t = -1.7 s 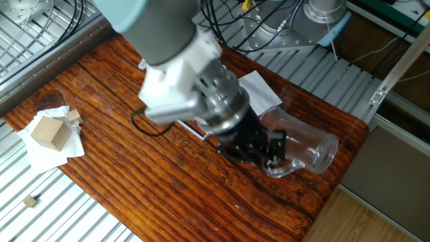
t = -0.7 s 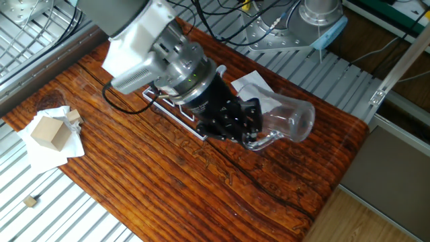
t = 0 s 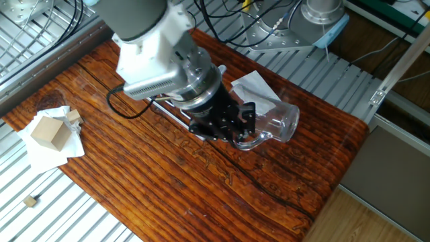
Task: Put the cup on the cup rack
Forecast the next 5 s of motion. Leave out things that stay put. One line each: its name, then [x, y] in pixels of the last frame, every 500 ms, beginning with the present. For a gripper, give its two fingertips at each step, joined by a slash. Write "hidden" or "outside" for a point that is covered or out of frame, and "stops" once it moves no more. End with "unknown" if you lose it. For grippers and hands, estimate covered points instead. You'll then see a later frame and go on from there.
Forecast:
clear glass mug: [263, 117] [253, 119] [247, 117] [247, 111] [247, 105] [238, 100] [230, 97] [226, 95] stops
gripper: [242, 139]/[242, 139] [225, 138]/[225, 139] [223, 141]/[222, 141] [229, 143]/[229, 143] [226, 130]/[225, 130] [217, 121]/[216, 121] [213, 119]/[212, 119] [209, 115]/[209, 115] stops

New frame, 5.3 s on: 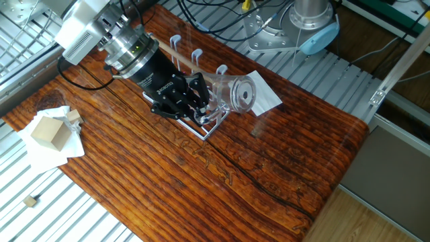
clear glass mug: [222, 95] [216, 94] [213, 95] [210, 97] [208, 97] [207, 99] [205, 99] [208, 95] [210, 91] [207, 86] [204, 84]
gripper: [210, 115]/[209, 116] [197, 116]/[197, 116] [191, 116]/[191, 116] [189, 117]/[188, 117] [188, 118]/[187, 118] [186, 118]/[186, 119] [185, 119]/[185, 120] [192, 115]/[192, 115] [194, 111]/[194, 112] [192, 106]/[191, 107] [189, 106]/[188, 106]

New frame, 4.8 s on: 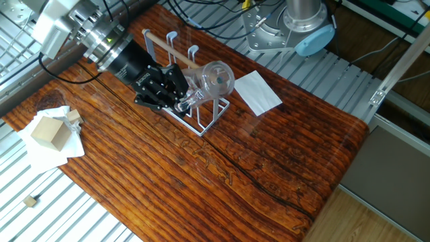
clear glass mug: [204, 84] [203, 84] [202, 85] [200, 87] [199, 89] [198, 90] [197, 90] [196, 93] [196, 96] [196, 98] [197, 100]
gripper: [191, 106]/[190, 106] [188, 105]/[188, 106] [187, 107]/[187, 107] [186, 108]/[186, 108] [185, 109]/[185, 109] [184, 111]/[184, 111] [184, 110]/[184, 111] [182, 111]/[182, 111] [182, 118]/[182, 118] stops

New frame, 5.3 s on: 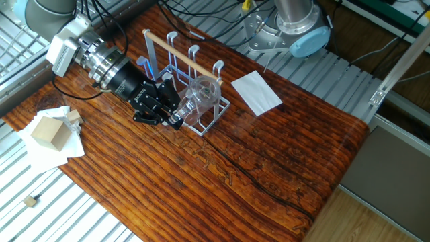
gripper: [184, 119]/[184, 119] [184, 119]/[184, 120] [187, 119]/[187, 119] [189, 119]/[188, 119] [189, 119]/[189, 120] [190, 120]/[189, 121] [190, 122]/[189, 123] [191, 121]/[189, 125] [193, 119]/[189, 126] [195, 116]/[187, 128] [195, 115]/[186, 129]

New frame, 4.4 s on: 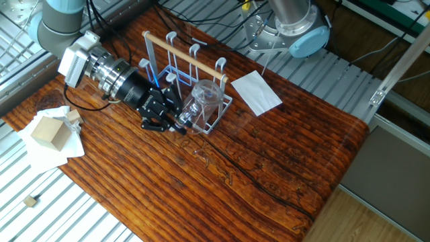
gripper: [194, 118]/[188, 127] [195, 115]/[186, 129] [195, 115]/[186, 129] [193, 115]/[183, 129] [191, 113]/[181, 129] [189, 110]/[179, 126] [185, 104]/[174, 120] [180, 98]/[169, 113] [169, 93]/[160, 103] [154, 96]/[150, 99] [136, 90]/[136, 90]

